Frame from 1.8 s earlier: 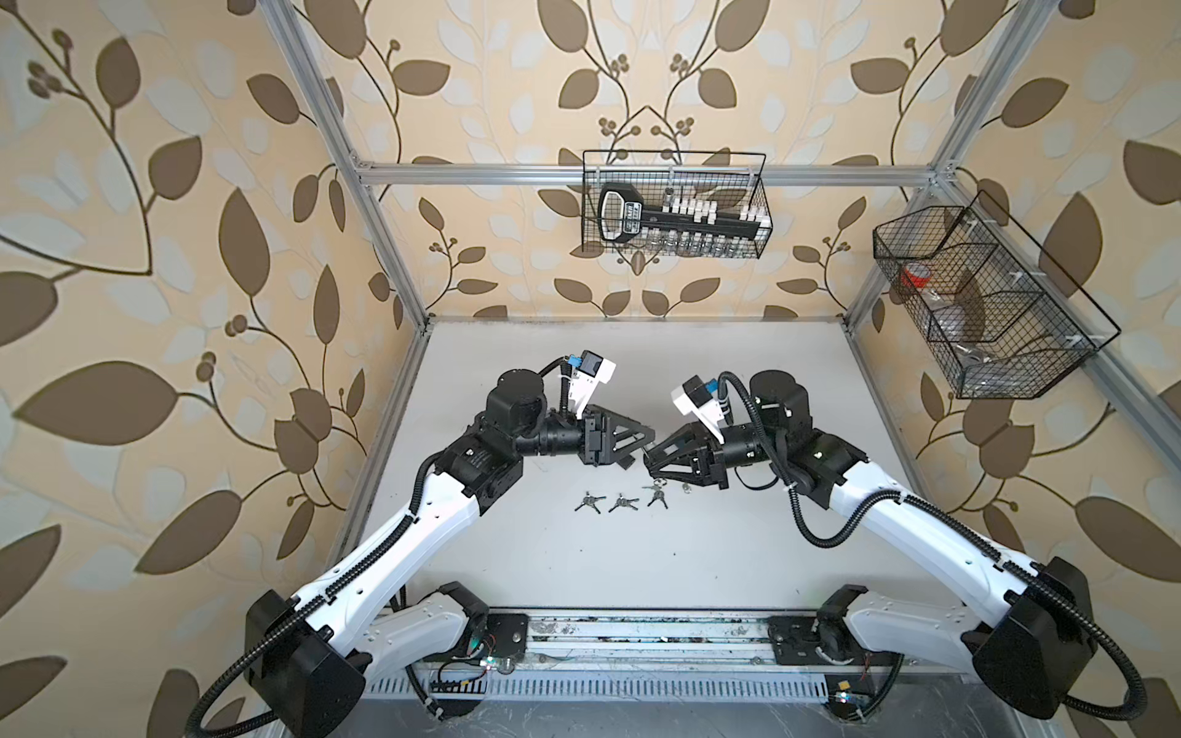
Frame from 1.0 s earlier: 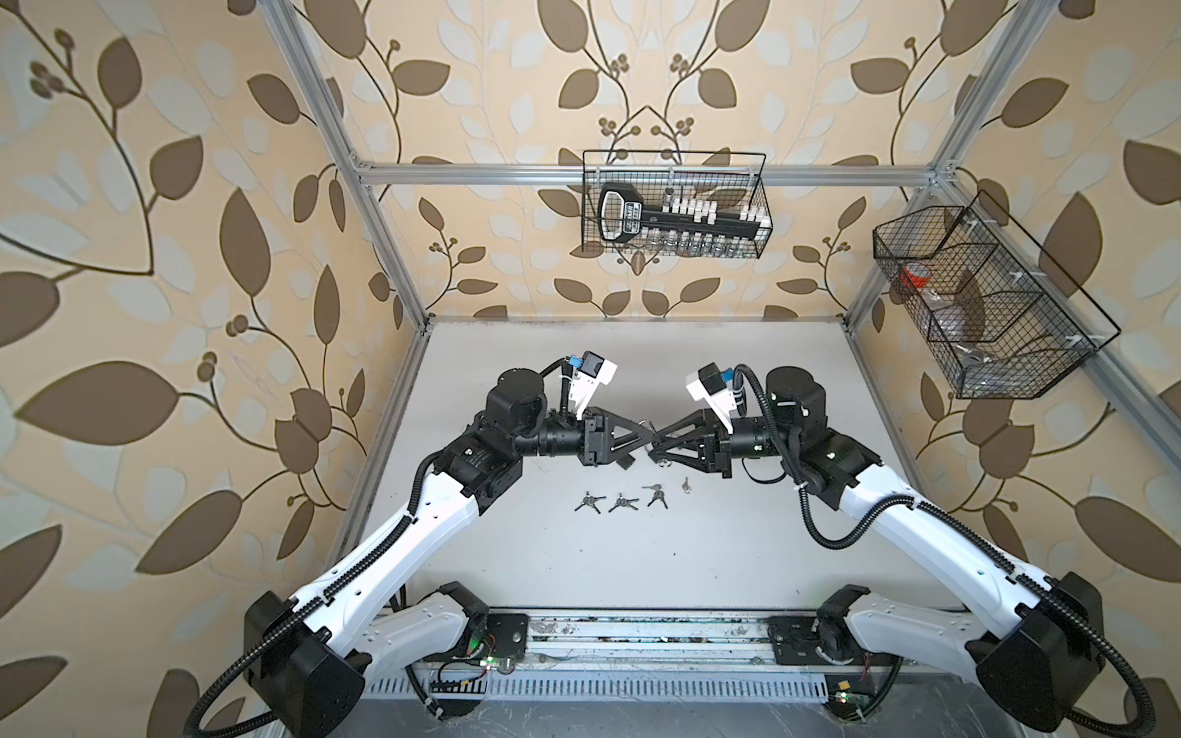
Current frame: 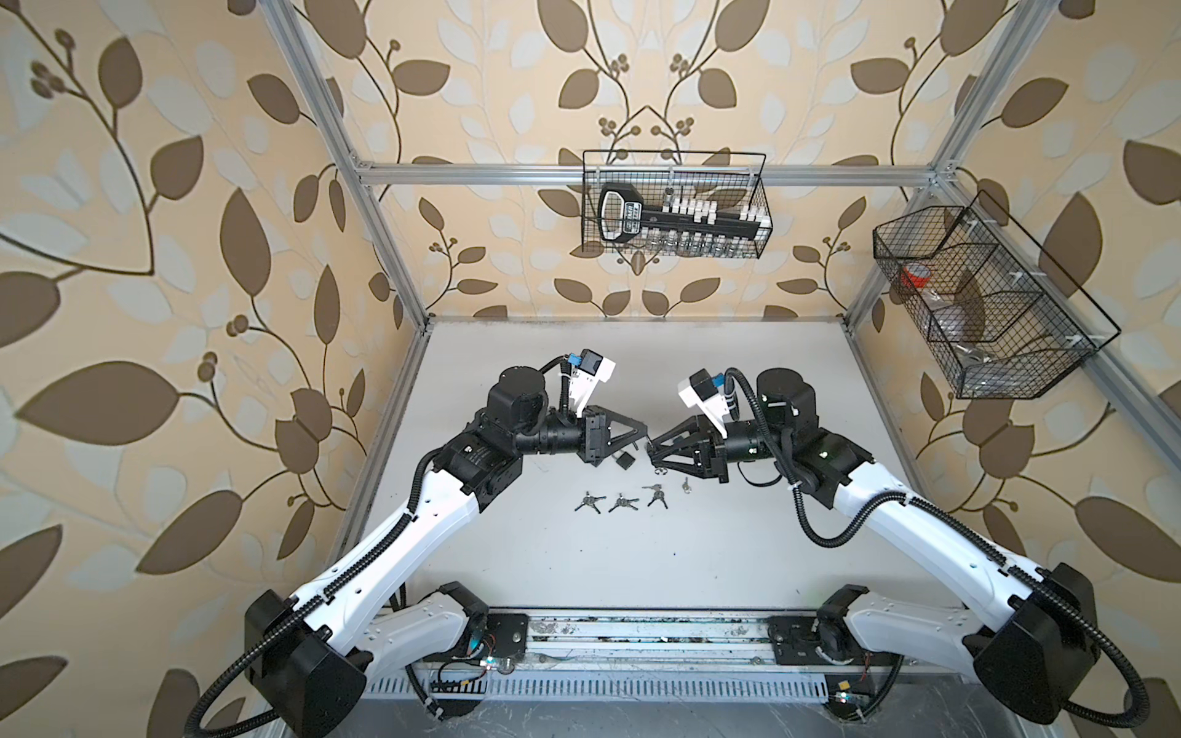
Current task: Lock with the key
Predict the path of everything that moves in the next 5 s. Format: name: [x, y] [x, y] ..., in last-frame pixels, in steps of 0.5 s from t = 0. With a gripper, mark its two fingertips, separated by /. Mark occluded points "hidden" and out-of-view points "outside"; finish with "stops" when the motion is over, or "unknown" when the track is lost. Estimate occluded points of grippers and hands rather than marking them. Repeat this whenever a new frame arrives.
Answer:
robot's left gripper: [645, 430]/[647, 431] [641, 428]/[642, 429] [631, 417]/[632, 418] [631, 416]/[632, 415] [632, 415]/[633, 415] [633, 416]/[634, 416] [633, 416]/[634, 416] [636, 399]/[638, 400] [639, 405]/[640, 406] [642, 406]/[643, 408] [650, 408]/[651, 409]
robot's right gripper: [652, 457]/[652, 447] [661, 455]/[663, 431] [662, 449]/[669, 424] [642, 446]/[649, 428] [641, 445]/[647, 429] [644, 440]/[648, 429] [643, 439]/[646, 431] [650, 423]/[651, 419] stops

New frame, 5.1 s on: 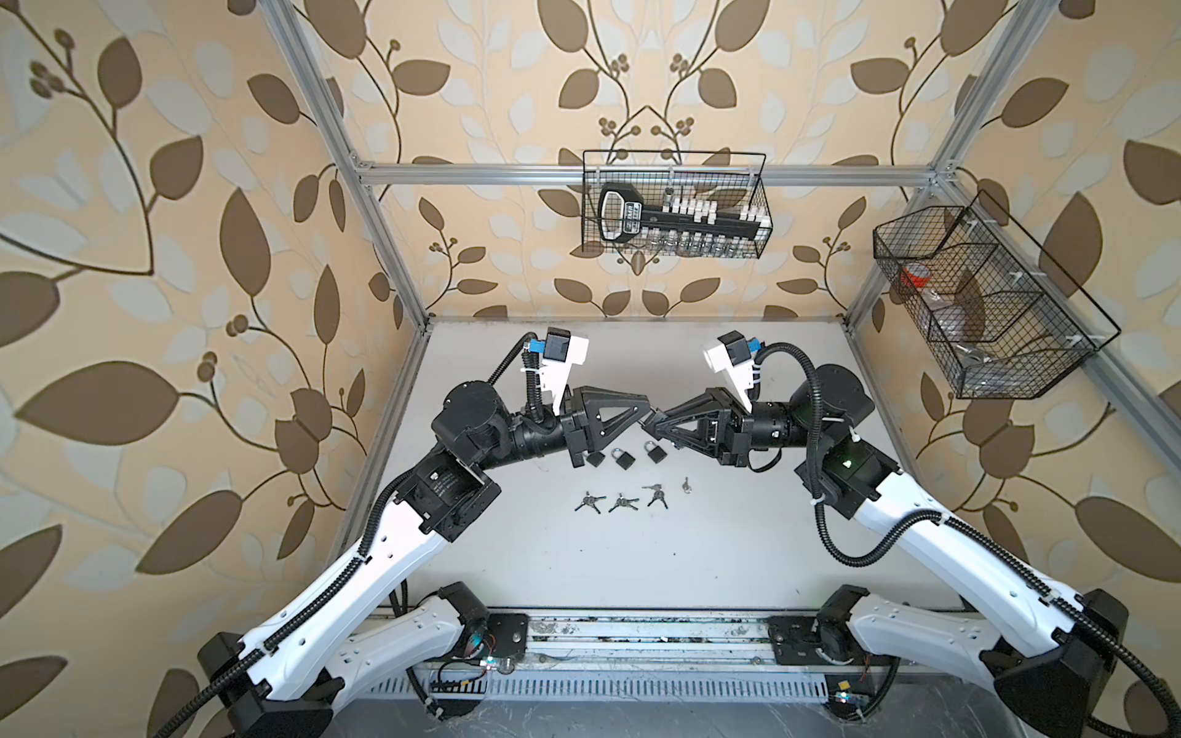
black padlock: [653, 421] [657, 417] [637, 433] [627, 429] [626, 428] [624, 426] [583, 400] [562, 409] [541, 418] [520, 426] [543, 424]
single silver key: [664, 435] [668, 434] [648, 448] [639, 445] [637, 445] [635, 443] [633, 467] [605, 481] [576, 495] [548, 509] [548, 509]
robot's left gripper: [652, 407]/[653, 409] [656, 402]/[657, 404] [635, 422]/[637, 423] [622, 413]/[624, 413] [621, 413]/[624, 413] [620, 412]/[622, 413] [578, 387]/[580, 387] [515, 394]/[518, 393] [507, 408]/[509, 407] [511, 412]/[513, 411] [534, 412]/[537, 411]
robot's right gripper: [655, 426]/[653, 423] [655, 422]/[654, 418] [678, 436]/[685, 412] [658, 454]/[671, 433] [628, 454]/[636, 440] [632, 445]/[632, 444] [633, 469]/[634, 468] [566, 505]/[567, 504] [549, 515]/[549, 514] [551, 506]/[559, 500] [591, 476]/[608, 457]

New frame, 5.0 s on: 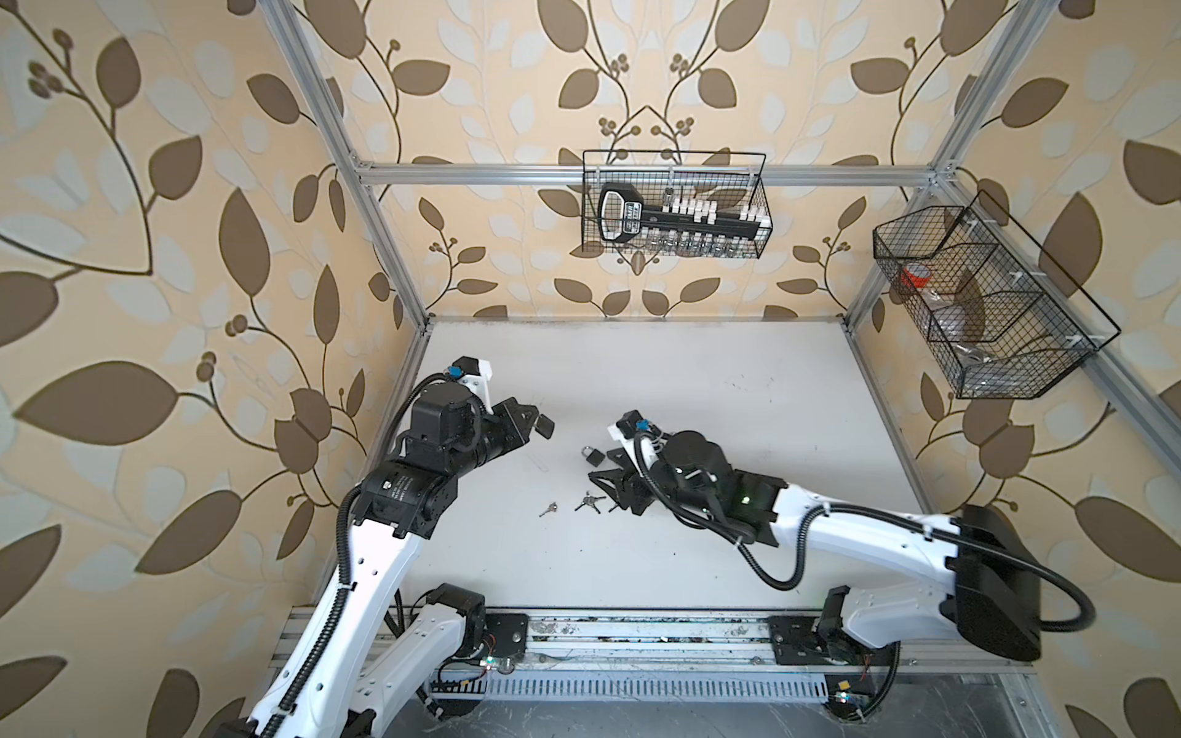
black padlock: [543, 424] [570, 429] [598, 434] [598, 446] [594, 454] hidden hidden hidden [561, 452] stops
robot's left gripper: [535, 412]/[537, 411] [595, 423]/[597, 422] [598, 422]/[599, 422] [596, 423]/[600, 422] [484, 431]/[517, 400] [474, 444]/[507, 413] [470, 444]/[505, 412] [470, 444]/[505, 412] [451, 436]/[491, 408] [460, 444]/[500, 423] [469, 440]/[515, 434]
robot's right gripper: [591, 475]/[608, 457] [599, 463]/[620, 432] [597, 453]/[612, 427] [597, 446]/[606, 432] [584, 480]/[593, 470] [551, 465]/[560, 456] [555, 464]/[565, 455] [555, 461]/[570, 447] [570, 432]/[603, 408] [747, 383]/[791, 388] [776, 413]/[822, 417]

